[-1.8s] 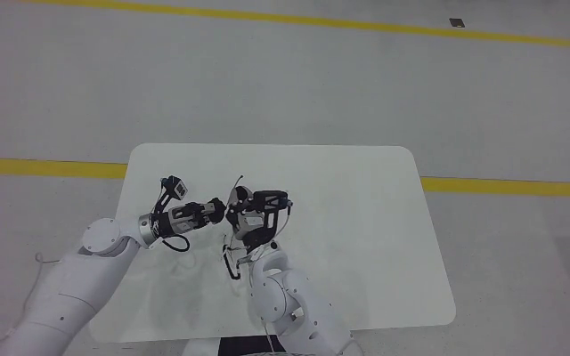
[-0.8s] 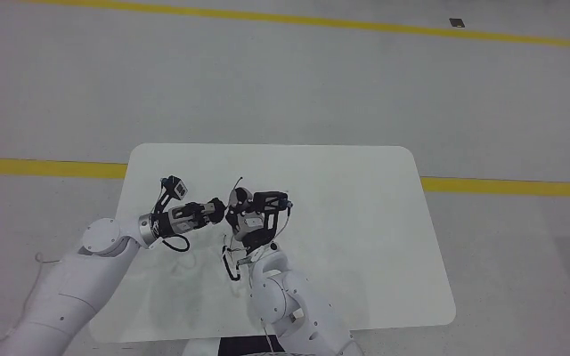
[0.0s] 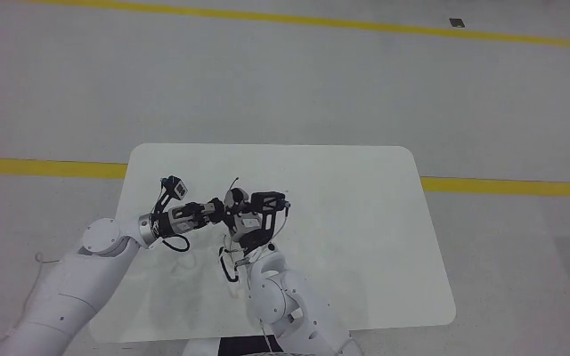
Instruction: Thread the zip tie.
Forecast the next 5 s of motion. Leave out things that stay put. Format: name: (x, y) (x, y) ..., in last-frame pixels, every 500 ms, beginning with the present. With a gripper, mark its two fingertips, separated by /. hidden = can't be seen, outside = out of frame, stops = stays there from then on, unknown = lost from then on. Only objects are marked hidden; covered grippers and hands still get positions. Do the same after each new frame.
black zip tie: (229, 193) (230, 194) (232, 195) (232, 198) (230, 201) (229, 203) (224, 206) (205, 201) (197, 198) (200, 197) (204, 195)
small black part: (216, 211) (216, 211) (216, 211) (216, 211) (216, 211) (216, 211) (216, 211) (198, 209) (190, 208) (193, 207) (198, 206)
left gripper: (216, 206)/(219, 213) (216, 206)/(219, 213) (216, 206)/(219, 213) (216, 206)/(219, 213) (216, 206)/(219, 213) (216, 206)/(219, 213) (216, 206)/(219, 213) (196, 204)/(200, 212) (187, 202)/(191, 211) (190, 201)/(195, 211) (195, 200)/(199, 210)
right gripper: (229, 190)/(232, 190) (231, 191)/(234, 190) (234, 193)/(237, 192) (232, 195)/(236, 194) (230, 198)/(233, 197) (230, 199)/(232, 198) (216, 206)/(250, 199) (209, 213)/(255, 196) (205, 219)/(254, 195) (204, 219)/(249, 190) (206, 216)/(242, 190)

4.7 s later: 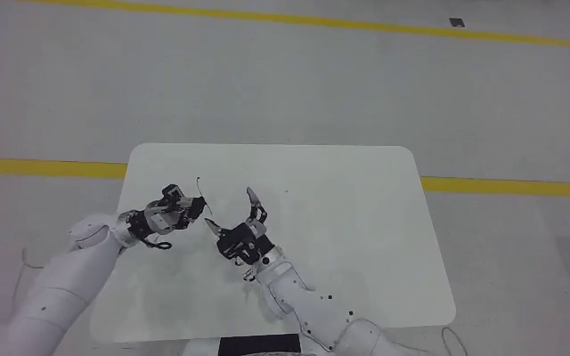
black zip tie: (202, 197) (205, 194) (208, 192) (209, 191) (209, 191) (209, 192) (210, 194) (212, 197) (215, 200) stops
right gripper: (205, 218)/(248, 187) (207, 214)/(238, 191) (210, 210)/(228, 196) (209, 208)/(219, 199) (212, 207)/(218, 203) (215, 207)/(219, 204) (219, 206)/(220, 205) (222, 206)/(223, 205) (225, 207)/(226, 206) stops

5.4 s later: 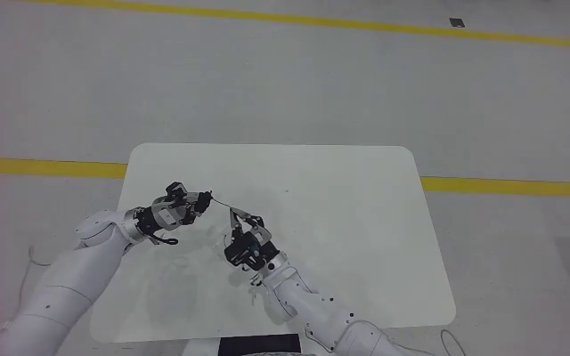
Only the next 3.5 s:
right gripper: (230, 207)/(231, 206) (233, 206)/(234, 206) (236, 206)/(237, 206) (240, 207)/(241, 206) (243, 207)/(249, 203) (238, 214)/(266, 198) (248, 212)/(289, 192) (272, 201)/(310, 189)

